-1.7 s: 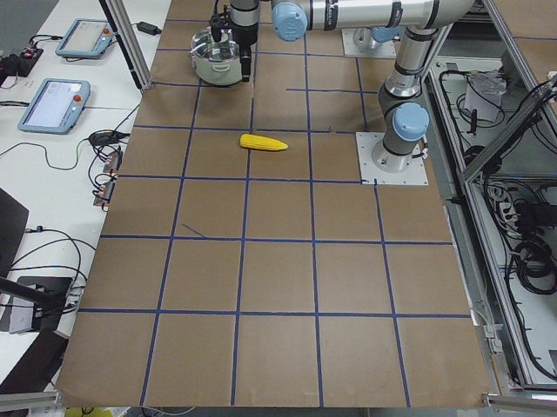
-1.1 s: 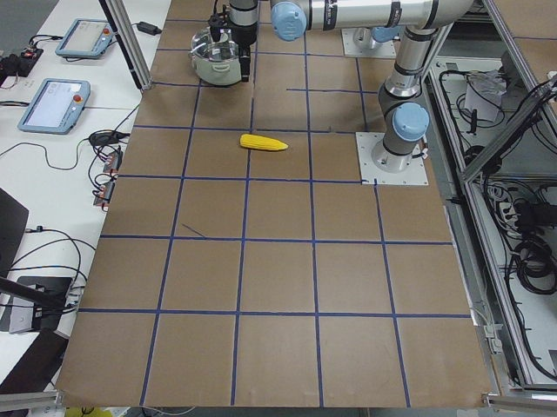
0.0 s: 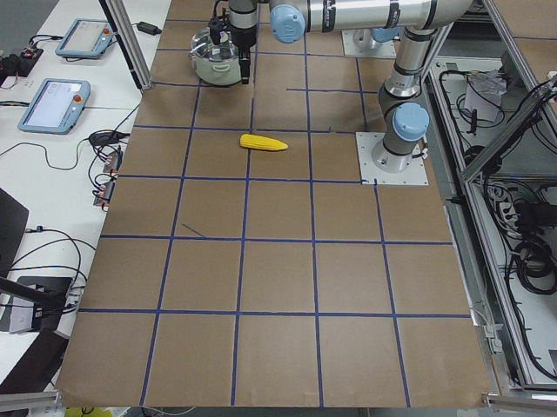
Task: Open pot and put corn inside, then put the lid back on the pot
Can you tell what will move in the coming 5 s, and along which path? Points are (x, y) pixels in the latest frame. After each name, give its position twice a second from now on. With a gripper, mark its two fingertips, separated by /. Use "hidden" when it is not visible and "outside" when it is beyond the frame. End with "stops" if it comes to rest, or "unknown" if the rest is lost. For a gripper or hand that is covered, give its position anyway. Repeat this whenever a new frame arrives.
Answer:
robot's left gripper: (246, 85)/(245, 67) (246, 85)/(245, 67) (247, 85)/(246, 68) (247, 86)/(245, 68) (246, 86)/(245, 69) (246, 87)/(245, 69) (247, 89)/(246, 71) (247, 105)/(248, 88) (251, 125)/(254, 108) (252, 139)/(255, 122) (252, 146)/(256, 129)
robot's right gripper: outside outside outside (232, 7)/outside (227, 22)/(226, 11) (216, 27)/(216, 16) (216, 34)/(215, 23) (221, 39)/(220, 28) stops

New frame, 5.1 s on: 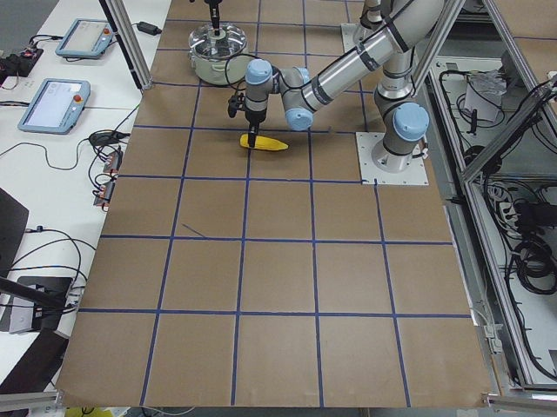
yellow corn cob: (263, 142) (263, 142) (263, 142) (262, 142) (259, 137) (254, 108) (245, 80) (233, 60) (221, 40) stops
robot's left gripper: (253, 147)/(257, 130) (257, 149)/(260, 132) (258, 150)/(261, 133) (257, 149)/(260, 136) (254, 143)/(254, 138) (250, 117)/(250, 112) (245, 78)/(244, 74) (232, 58)/(231, 53) (216, 40)/(215, 35) stops
robot's right gripper: (218, 35)/(218, 29) (213, 15)/(212, 9) outside outside outside outside outside outside stops

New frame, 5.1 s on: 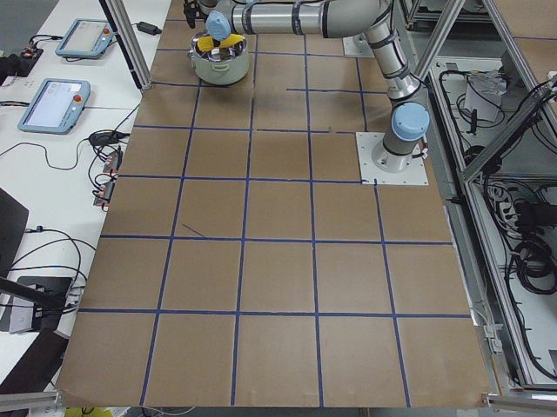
glass pot lid: hidden hidden hidden hidden (226, 25) (223, 32) (221, 36) (220, 40) stops
robot's left gripper: (217, 45)/(214, 35) (213, 51)/(210, 31) (207, 62)/(207, 42) (224, 65)/(225, 47) (247, 77)/(247, 59) (256, 85)/(254, 67) (251, 88)/(250, 71) (250, 90)/(248, 73) (247, 92)/(246, 74) stops
robot's right gripper: outside outside outside outside (229, 17)/(228, 11) (227, 26)/(226, 20) (225, 33)/(223, 26) (224, 36)/(222, 29) (222, 38)/(221, 31) (222, 38)/(221, 32) (221, 35)/(218, 23)

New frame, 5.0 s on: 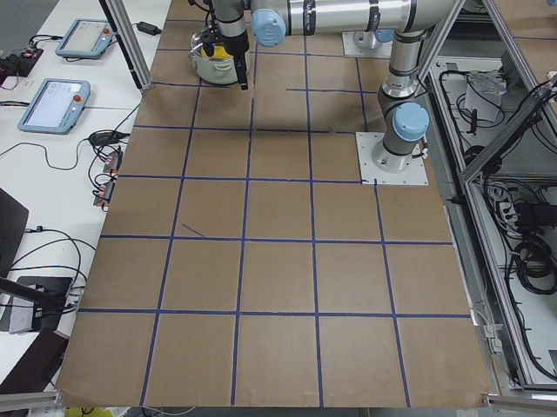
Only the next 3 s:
robot's right gripper: (221, 35)/(218, 23) (215, 8)/outside outside outside outside stops

